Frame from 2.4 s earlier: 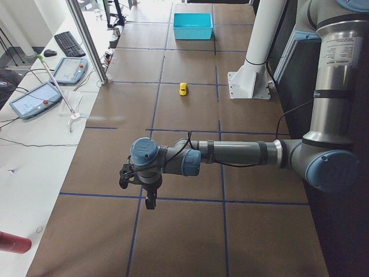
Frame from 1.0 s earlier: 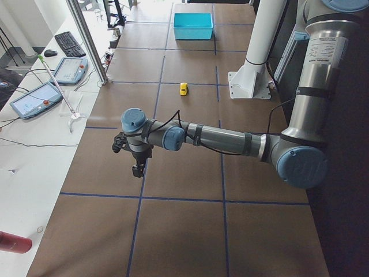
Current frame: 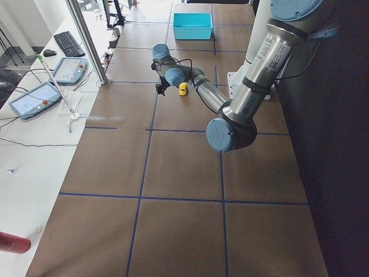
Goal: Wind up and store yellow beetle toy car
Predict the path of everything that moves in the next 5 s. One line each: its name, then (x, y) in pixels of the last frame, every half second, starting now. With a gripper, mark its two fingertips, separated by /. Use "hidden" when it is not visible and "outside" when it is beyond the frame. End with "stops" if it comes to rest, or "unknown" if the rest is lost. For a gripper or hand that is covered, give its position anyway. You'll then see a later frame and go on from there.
yellow beetle toy car: (183, 89) (183, 89) (183, 89) (183, 89) (183, 89) (183, 89) (183, 89) (183, 89) (183, 89) (182, 86) (179, 82)
robot's left gripper: (163, 96)/(176, 89) (173, 77)/(186, 73) (173, 71)/(186, 70) (174, 73)/(187, 74) (174, 79)/(187, 81) (177, 82)/(189, 84) (178, 84)/(190, 85) (178, 84)/(190, 86) (179, 86)/(189, 87) (179, 85)/(186, 86) (176, 79)/(183, 80)

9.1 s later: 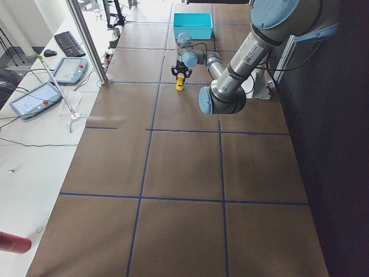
yellow beetle toy car: (180, 83) (180, 85) (181, 86) (181, 88) (181, 90) (180, 91) (180, 93) (180, 94) hidden hidden hidden
robot's left gripper: (177, 80)/(184, 81) (177, 82)/(184, 83) (178, 84)/(184, 85) (178, 85)/(185, 87) (178, 87)/(185, 88) (177, 89)/(184, 90) (177, 90)/(184, 91) (177, 91)/(184, 92) (176, 91)/(185, 92) stops

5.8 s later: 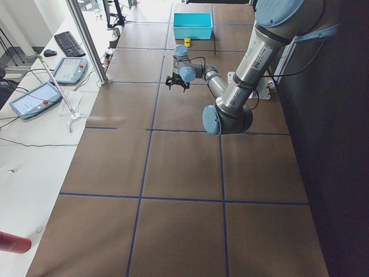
robot's left gripper: (170, 90)/(183, 92) (158, 98)/(172, 98) (144, 126)/(160, 120) (142, 166)/(155, 153) (143, 185)/(151, 168) (150, 204)/(155, 184) (155, 214)/(158, 192) (158, 217)/(160, 195) stops
robot's right gripper: (187, 4)/outside (186, 3)/outside (184, 2)/outside (182, 11)/(178, 6) (184, 24)/(176, 19) (190, 36)/(180, 33) (193, 39)/(182, 38) (194, 41)/(183, 40) stops

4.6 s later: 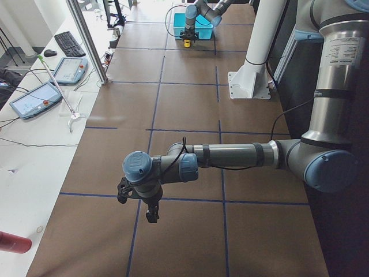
yellow beetle toy car: (187, 43) (187, 37) (187, 31) (187, 25) (191, 18) (192, 20) (193, 22) (193, 23) (192, 25) stops
robot's right gripper: (194, 42)/(183, 41) (192, 43)/(184, 42) (189, 39)/(183, 38) (190, 25)/(184, 24) (194, 19)/(188, 19) (194, 20)/(189, 20) (195, 22)/(190, 22) (195, 23)/(190, 23) (194, 25)/(189, 25) stops

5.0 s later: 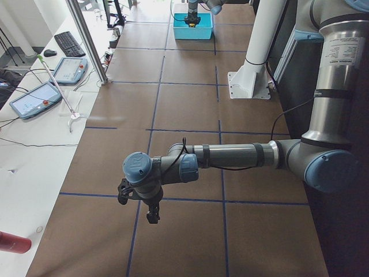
robot's right gripper: (194, 27)/(189, 27) (196, 27)/(187, 27) (195, 19)/(185, 18) (194, 3)/(185, 0) outside outside outside outside stops

